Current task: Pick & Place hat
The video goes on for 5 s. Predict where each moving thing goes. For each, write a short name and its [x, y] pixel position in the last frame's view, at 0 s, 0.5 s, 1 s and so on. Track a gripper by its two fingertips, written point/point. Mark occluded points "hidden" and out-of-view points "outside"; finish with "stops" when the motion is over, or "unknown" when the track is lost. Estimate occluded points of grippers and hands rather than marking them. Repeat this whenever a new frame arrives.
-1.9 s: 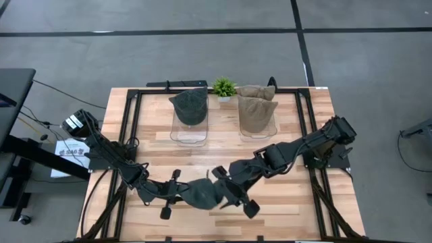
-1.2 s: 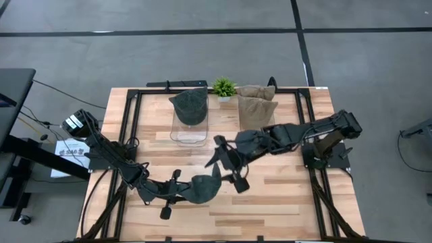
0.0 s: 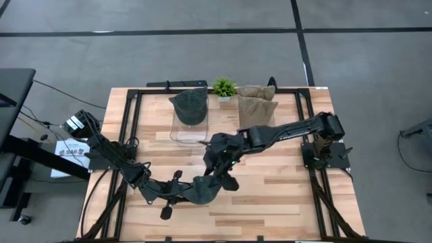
dark green cap: [204, 189] [203, 190] [203, 194] [202, 197] [201, 197] [201, 194] [193, 211] [187, 222] stops
robot's left gripper: [192, 200]/[192, 201] [192, 199]/[192, 200] [192, 199]/[192, 200] [192, 199]/[192, 200] [192, 199]/[192, 200] [192, 200]/[192, 201] [188, 213]/[187, 214] [178, 227]/[177, 228] [180, 225]/[179, 226] [184, 220]/[184, 221] [184, 220]/[184, 220]
robot's right gripper: [210, 187]/[206, 177] [207, 198]/[205, 196] [223, 214]/[222, 214] [215, 213]/[215, 213] [212, 213]/[208, 209] [214, 205]/[204, 193] [219, 177]/[213, 162] [228, 195]/[221, 183] [221, 207]/[213, 196] [217, 209]/[211, 199] [215, 212]/[213, 210]

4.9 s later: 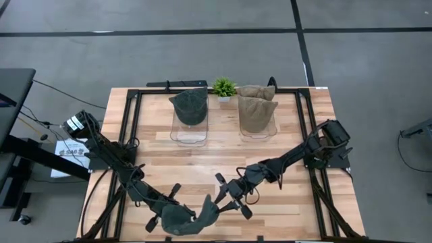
dark green cap: [188, 218] [187, 225] [188, 221] [193, 212] [208, 191] [210, 191] [210, 195] [213, 194] [221, 197] [216, 191] [211, 192]
robot's left gripper: [184, 220]/[184, 221] [185, 219]/[184, 220] [188, 215]/[183, 223] [189, 211]/[184, 221] [193, 192]/[191, 202] [200, 190]/[196, 199] [196, 201]/[190, 209] [191, 191]/[187, 200] [183, 164]/[181, 173] [190, 167]/[189, 177] [199, 169]/[198, 179]
robot's right gripper: [215, 213]/[211, 207] [215, 213]/[215, 213] [215, 213]/[215, 213] [218, 203]/[218, 203] [241, 187]/[241, 187] [235, 192]/[235, 192] [236, 195]/[236, 194] [243, 198]/[243, 197] [255, 202]/[255, 202] [247, 198]/[247, 198] [242, 198]/[242, 198]

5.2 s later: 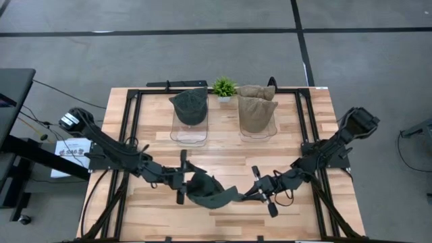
dark green cap: [210, 192] [211, 199] [209, 198] [208, 197] [207, 195] [206, 189] [208, 186] [207, 183] [206, 179] [211, 189] [218, 201]
robot's left gripper: [206, 173]/[205, 182] [220, 183]/[218, 190] [215, 202]/[212, 207] [215, 168]/[214, 173] [226, 158]/[226, 162] [236, 169]/[235, 173] [243, 180]/[242, 185] [244, 171]/[243, 176] [244, 150]/[244, 155] [206, 153]/[205, 159] [194, 194]/[192, 199]
robot's right gripper: [242, 198]/[242, 198] [240, 203]/[240, 203] [239, 202]/[239, 202] [239, 202]/[239, 202] [238, 201]/[238, 201] [235, 194]/[235, 194] [234, 192]/[234, 192] [234, 191]/[234, 191] [234, 189]/[234, 189] [236, 194]/[236, 194] [251, 214]/[251, 214]

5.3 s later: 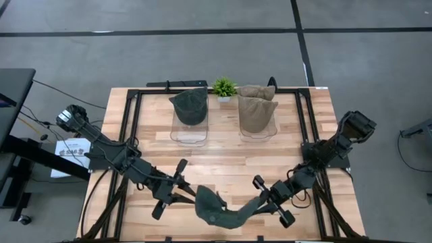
dark green cap: [223, 209] [221, 205] [219, 201] [217, 196] [214, 191] [213, 188] [213, 189] [212, 194] [211, 197] [205, 173] [197, 143]
robot's left gripper: [197, 198]/[195, 203] [200, 190]/[196, 198] [201, 187]/[196, 198] [196, 196]/[191, 207] [201, 185]/[197, 196] [206, 185]/[201, 196] [205, 192]/[203, 196] [204, 194]/[204, 195] [204, 194]/[204, 195] [200, 170]/[200, 170] [193, 135]/[193, 136]
robot's right gripper: [252, 214]/[252, 214] [252, 215]/[252, 215] [249, 210]/[249, 209] [245, 204]/[245, 204] [241, 198]/[241, 198] [239, 196]/[239, 196] [238, 195]/[238, 195] [238, 197]/[238, 195] [240, 201]/[236, 191] stops

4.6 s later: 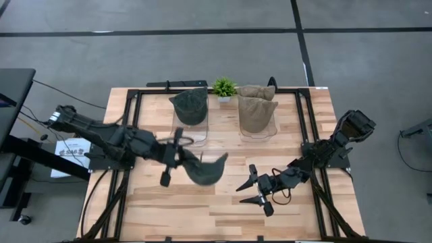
dark green cap: [203, 168] [195, 137] [190, 125] [188, 117] [188, 121] stops
robot's left gripper: [199, 163]/[199, 163] [192, 130]/[192, 131] [190, 116]/[190, 116] [187, 107]/[187, 107] [190, 111]/[190, 112] [189, 113]/[189, 113] [189, 115]/[189, 115] [189, 115]/[189, 116] [189, 111]/[189, 115] [188, 115]/[188, 120] [188, 115]/[188, 119]
robot's right gripper: [239, 201]/[236, 191] [238, 198]/[235, 190] [235, 194]/[233, 185] stops

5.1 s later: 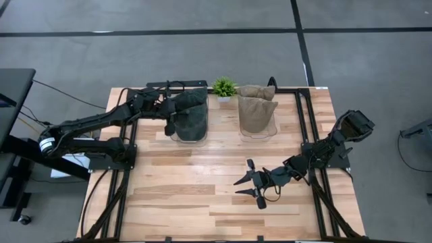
robot's left gripper: [187, 113]/[188, 117] [182, 109]/[183, 114] [178, 121]/[178, 125] [175, 160]/[173, 164] [171, 162]/[168, 166] [165, 150]/[162, 154] [161, 143]/[160, 147] [168, 142]/[167, 146] [170, 140]/[169, 143] [171, 141]/[171, 145] [173, 144]/[173, 147]
robot's right gripper: [235, 192]/[234, 185] [235, 192]/[234, 186] [238, 196]/[236, 189] [236, 188]/[234, 182] [267, 183]/[264, 176] [280, 182]/[276, 176] [282, 182]/[278, 175] [280, 175]/[277, 168] [274, 167]/[272, 161] [270, 159]/[269, 153] [269, 158]/[269, 152]

